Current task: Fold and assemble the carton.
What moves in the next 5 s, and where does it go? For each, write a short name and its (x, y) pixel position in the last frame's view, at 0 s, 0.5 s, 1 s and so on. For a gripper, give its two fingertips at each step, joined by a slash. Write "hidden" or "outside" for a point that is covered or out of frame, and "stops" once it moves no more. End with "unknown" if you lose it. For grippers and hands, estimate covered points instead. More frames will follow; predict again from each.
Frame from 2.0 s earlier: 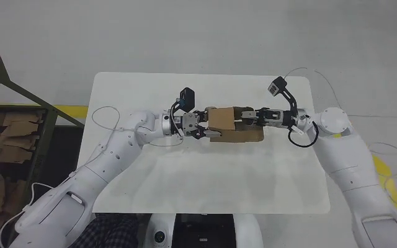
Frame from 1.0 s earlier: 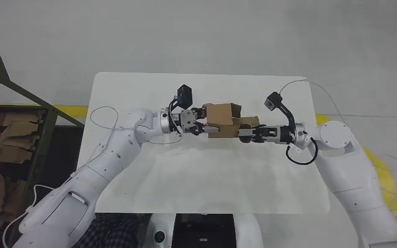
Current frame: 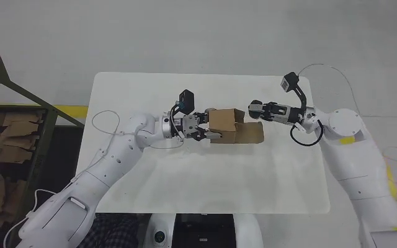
robot's right gripper: (248, 107)/(248, 107) (234, 118)/(234, 118) (248, 110)/(248, 110) (265, 122)/(265, 123) (246, 130)/(246, 131) (245, 126)/(245, 127) (244, 125)/(244, 125) (240, 125)/(240, 125) (248, 121)/(248, 122) (252, 124)/(252, 124) (248, 132)/(248, 132)

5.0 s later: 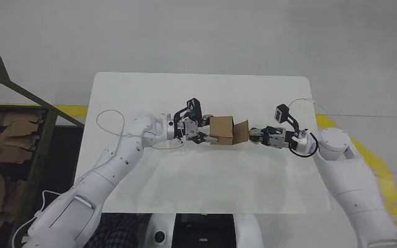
brown cardboard carton: (227, 131) (223, 137) stops
robot's left gripper: (213, 118)/(217, 142) (209, 125)/(214, 147) (206, 125)/(211, 147) (206, 120)/(211, 142) (204, 122)/(209, 153) (205, 137)/(208, 169) (201, 133)/(206, 166) (202, 121)/(209, 155) (208, 122)/(214, 155) (210, 123)/(216, 155) (212, 124)/(217, 150)
robot's right gripper: (248, 132)/(248, 132) (242, 136)/(242, 136) (250, 129)/(250, 129) (255, 130)/(255, 130) (256, 131)/(256, 131) (254, 134)/(254, 135) stops

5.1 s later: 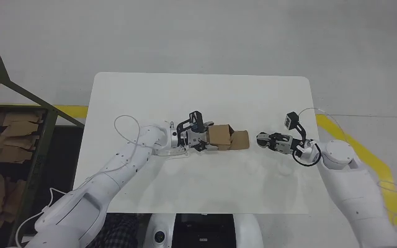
brown cardboard carton: (226, 138) (226, 138) (226, 133) (226, 128) (229, 132) (228, 134) stops
robot's left gripper: (213, 124)/(218, 149) (214, 124)/(218, 147) (211, 118)/(216, 141) (210, 112)/(215, 137) (215, 119)/(219, 144) (216, 120)/(220, 145) stops
robot's right gripper: (256, 136)/(256, 136) (256, 136)/(256, 136) (258, 133)/(258, 133) (252, 132)/(252, 132) (245, 132)/(245, 132) (241, 134)/(241, 134) (240, 133)/(240, 136) (240, 134)/(240, 137) (239, 136)/(239, 139) (236, 135)/(236, 138) (234, 135)/(234, 137)

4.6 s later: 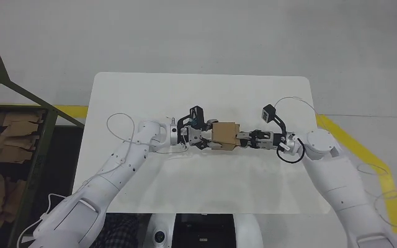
brown cardboard carton: (226, 136) (226, 135) (226, 134) (225, 134) (225, 135) (221, 140) (216, 146) stops
robot's left gripper: (217, 122)/(221, 147) (218, 122)/(221, 148) (216, 121)/(220, 145) (216, 121)/(220, 146) (217, 121)/(221, 146) (217, 122)/(221, 148) (217, 122)/(221, 148) (213, 114)/(219, 139) (205, 104)/(216, 126) (209, 107)/(220, 128) (214, 109)/(225, 130)
robot's right gripper: (236, 135)/(236, 138) (235, 133)/(235, 136) (238, 133)/(238, 136) (238, 133)/(238, 135) (237, 134)/(237, 135) (234, 134)/(234, 135) (239, 131)/(239, 132) (239, 136)/(239, 136) (235, 162)/(235, 162) (228, 157)/(228, 157) (226, 152)/(226, 153)

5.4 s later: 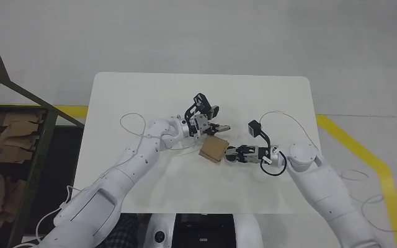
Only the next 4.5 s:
robot's left gripper: (217, 109)/(229, 129) (221, 110)/(233, 131) (219, 107)/(233, 127) (195, 104)/(208, 124) (189, 116)/(200, 139) (195, 117)/(205, 140) (190, 111)/(202, 133) (181, 88)/(197, 110) (157, 71)/(179, 90) (128, 71)/(156, 85)
robot's right gripper: (224, 152)/(225, 152) (222, 153)/(222, 153) (220, 154)/(220, 154) (226, 150)/(226, 151) (227, 149)/(227, 149) (224, 149)/(224, 150) (230, 147)/(230, 147) (250, 121)/(250, 121) (285, 85)/(285, 85) (297, 73)/(296, 79)

